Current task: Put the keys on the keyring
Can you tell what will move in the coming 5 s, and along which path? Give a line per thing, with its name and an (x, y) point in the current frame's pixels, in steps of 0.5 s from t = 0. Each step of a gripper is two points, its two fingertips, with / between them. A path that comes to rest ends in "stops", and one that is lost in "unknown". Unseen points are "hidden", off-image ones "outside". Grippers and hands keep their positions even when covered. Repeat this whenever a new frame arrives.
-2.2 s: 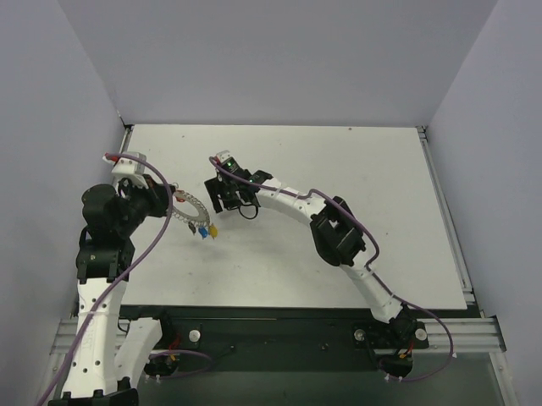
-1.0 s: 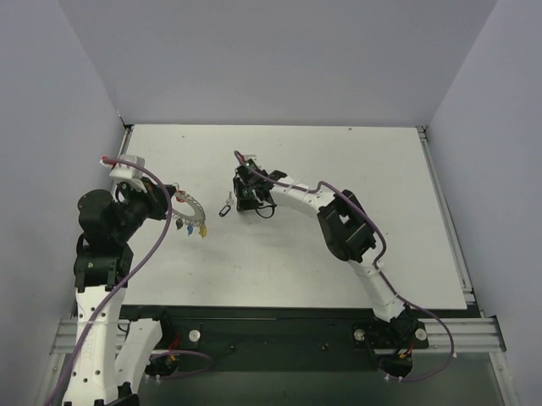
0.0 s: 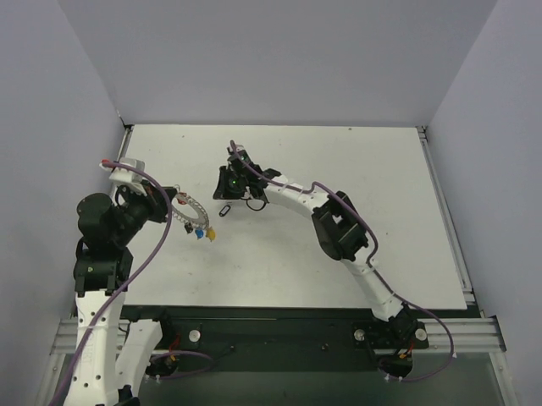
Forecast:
large metal keyring with coloured tags: (191, 212) (190, 215) (191, 216) (191, 219) (191, 220) (191, 220) (192, 221) (194, 222) (197, 223) stops
silver key with black tag: (226, 205) (229, 204) (237, 203) (237, 203) (239, 205) (242, 208) (251, 219) (276, 240) (289, 250) stops
robot's left gripper: (175, 188)/(175, 188) (175, 190)/(175, 190) (175, 193)/(175, 193) (175, 196)/(175, 196) (175, 197)/(175, 197) (176, 196)/(176, 196) (177, 196)/(177, 196) (181, 200)/(181, 200) (185, 199)/(185, 199) (190, 200)/(190, 200) (190, 202)/(190, 202)
robot's right gripper: (215, 198)/(217, 198) (223, 202)/(225, 203) (239, 216)/(241, 217) (244, 225)/(257, 225) (237, 206)/(249, 204) (241, 204)/(247, 203) (247, 215)/(252, 214) (281, 237)/(285, 236) (289, 235)/(297, 233) (285, 245)/(298, 241) (286, 247)/(292, 245)

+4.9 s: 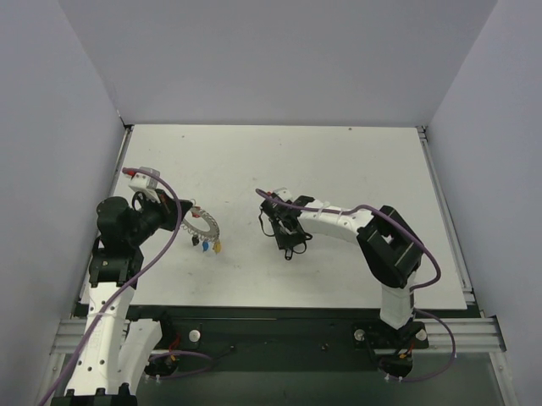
large metal keyring with coloured tags: (201, 225) (201, 225) (202, 225) (214, 228) (239, 243) (266, 260) (268, 264) (270, 263) (273, 261) (274, 258) (274, 256)
silver key with black tag: (289, 250) (289, 248) (288, 243) (289, 239) (295, 245) (294, 263) (292, 267) (289, 260) (286, 252) (284, 247) (283, 246)
robot's left gripper: (190, 202)/(190, 202) (190, 202)/(190, 202) (190, 202)/(190, 202) (200, 206)/(200, 206) (233, 218)/(233, 218) (262, 240)/(262, 240) (270, 245)/(270, 245) (268, 240)/(268, 240) (270, 243)/(270, 243) (273, 242)/(273, 242) (274, 236)/(274, 236)
robot's right gripper: (286, 247)/(293, 245) (286, 245)/(289, 244) (290, 240)/(293, 239) (289, 238)/(291, 237) (293, 240)/(294, 237) (293, 261)/(293, 257) (292, 264)/(291, 261) (290, 250)/(289, 247) (285, 245)/(285, 243) (283, 238)/(283, 235) (280, 242)/(280, 240)

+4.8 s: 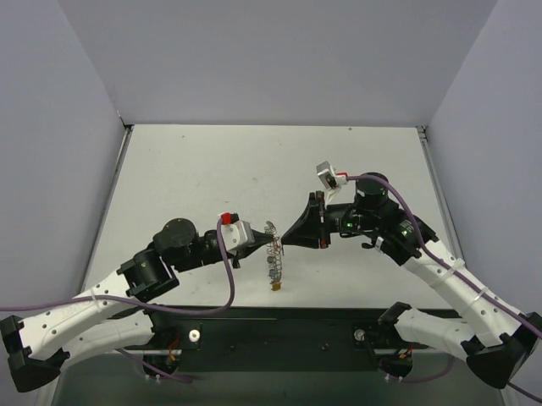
large metal keyring with coloured tags: (274, 255) (274, 257) (273, 255) (272, 256) (272, 257) (273, 260) (274, 261) (275, 263) (275, 264) (273, 269) (271, 272)
robot's left gripper: (273, 237)/(273, 237) (275, 237)/(275, 237) (274, 238)/(274, 238) (273, 239)/(273, 239) (273, 242)/(273, 242) (274, 243)/(274, 243) (275, 245)/(275, 245) (275, 247)/(275, 247) (275, 248)/(275, 248) (273, 250)/(273, 250) (270, 252)/(270, 252)

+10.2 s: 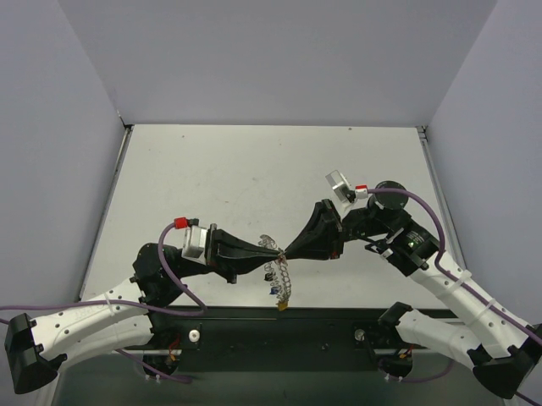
large metal keyring with coloured tags: (276, 270) (271, 277) (272, 273) (270, 269) (268, 280) (274, 292) (279, 291) (279, 291) (279, 291) (278, 284) (276, 267)
robot's left gripper: (278, 254)/(278, 254) (271, 255)/(271, 255) (271, 251)/(271, 251) (271, 248)/(271, 248) (268, 248)/(268, 248) (267, 242)/(267, 242) (258, 236)/(272, 249) (254, 243)/(270, 250) (255, 242)/(270, 249) (256, 242)/(271, 249) (253, 235)/(267, 246)
robot's right gripper: (286, 253)/(285, 250) (282, 252)/(281, 249) (284, 242)/(284, 240) (290, 243)/(300, 235) (299, 231)/(306, 206) (288, 238)/(291, 219) (298, 240)/(316, 235) (299, 275)/(311, 273) (297, 276)/(305, 275) (298, 275)/(300, 274) (292, 249)/(294, 247)

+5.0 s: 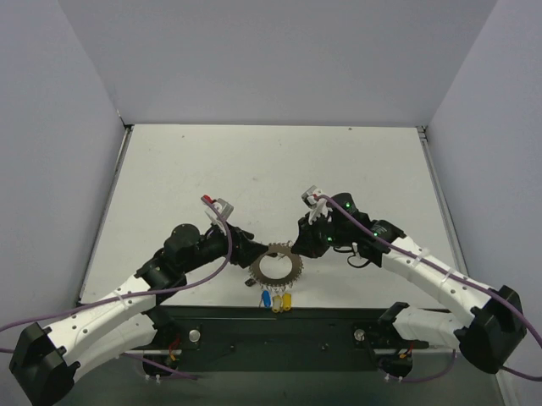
large metal keyring with coloured tags: (276, 266) (279, 272) (280, 271) (280, 266) (281, 255) (285, 260) (289, 273) (289, 276) (288, 273) (290, 268) (290, 266)
robot's left gripper: (253, 236)/(267, 246) (263, 228)/(272, 246) (275, 248)/(276, 253) (273, 245)/(273, 245) (261, 240)/(264, 249) (252, 220)/(261, 242) (272, 225)/(277, 246) (282, 228)/(283, 246) (287, 237)/(286, 248) stops
robot's right gripper: (292, 250)/(294, 249) (292, 252)/(293, 249) (292, 247)/(293, 245) (292, 242)/(293, 239) (288, 238)/(289, 235) (292, 238)/(293, 235) (294, 253)/(293, 250) (293, 254)/(292, 251) (292, 251)/(291, 248) (291, 246)/(291, 243) (290, 246)/(290, 242)

